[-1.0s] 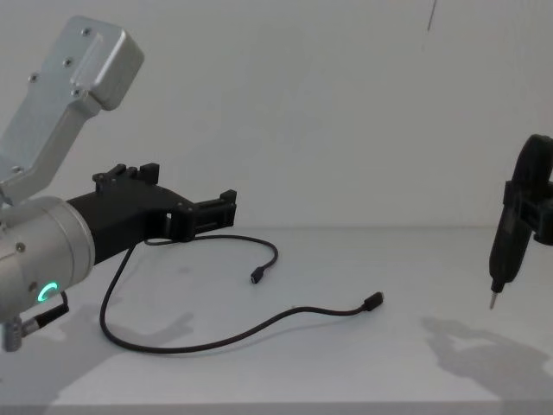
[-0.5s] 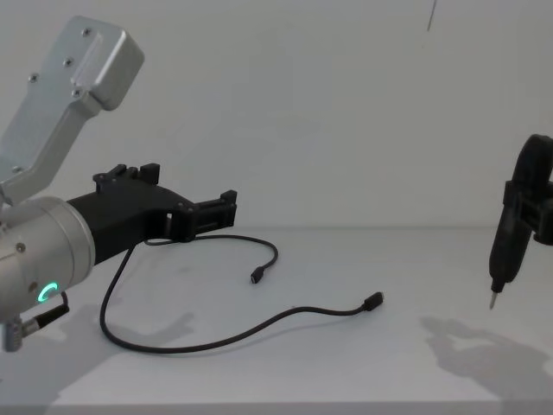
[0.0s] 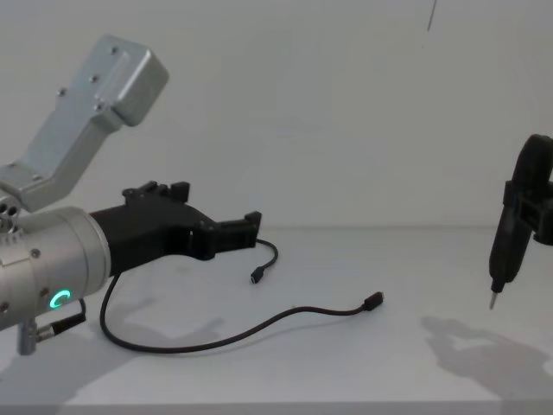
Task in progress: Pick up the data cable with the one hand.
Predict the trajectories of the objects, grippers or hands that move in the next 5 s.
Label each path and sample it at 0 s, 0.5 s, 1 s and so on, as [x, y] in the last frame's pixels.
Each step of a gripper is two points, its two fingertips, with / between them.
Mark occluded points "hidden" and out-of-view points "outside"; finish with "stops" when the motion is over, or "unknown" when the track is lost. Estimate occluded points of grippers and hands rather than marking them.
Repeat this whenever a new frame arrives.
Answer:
black data cable: [232, 294] [232, 294] [232, 294] [232, 294] [232, 296] [231, 294] [230, 286] [233, 277] [239, 271] [230, 271] [226, 270]
black and blue test pen: [520, 214] [520, 214] [520, 214] [520, 214] [520, 214] [520, 214] [520, 214] [520, 214] [520, 214] [518, 211] [502, 159]
left gripper: [182, 189]/[255, 220] [232, 227]/[296, 265] [267, 267]/[321, 306] [269, 287]/[322, 321] [286, 302]/[326, 324] [301, 306]/[318, 317] [305, 289]/[317, 296] [314, 264]/[321, 270] [307, 251]/[313, 258] [293, 247]/[299, 255] [289, 246]/[295, 253]
right gripper: [508, 193]/[526, 201] [508, 193]/[526, 201] [508, 193]/[526, 201] [508, 193]/[526, 201] [508, 193]/[526, 201] [508, 193]/[526, 201] [508, 193]/[526, 201] [508, 193]/[526, 201] [508, 193]/[526, 201] [506, 189]/[524, 197] [493, 136]/[508, 142]

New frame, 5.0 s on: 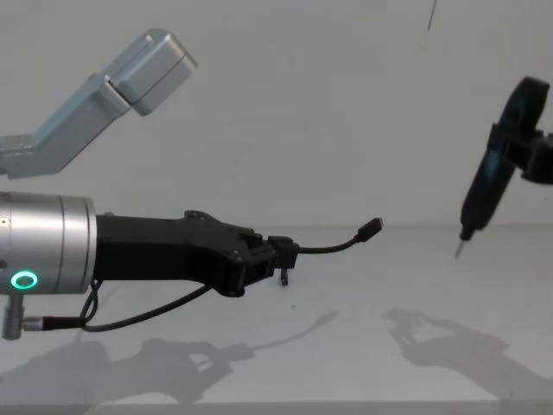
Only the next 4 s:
black and blue test pen: [502, 159] [483, 140] [463, 122] [450, 114] [442, 118] [436, 120] [434, 122] stops
right gripper: [493, 136]/[508, 142] [475, 115]/[489, 121] [457, 95]/[470, 100] [443, 86]/[455, 91] [436, 90]/[447, 94] [430, 92]/[441, 97] [428, 94]/[439, 99] [426, 96]/[437, 101] [425, 98]/[435, 102]

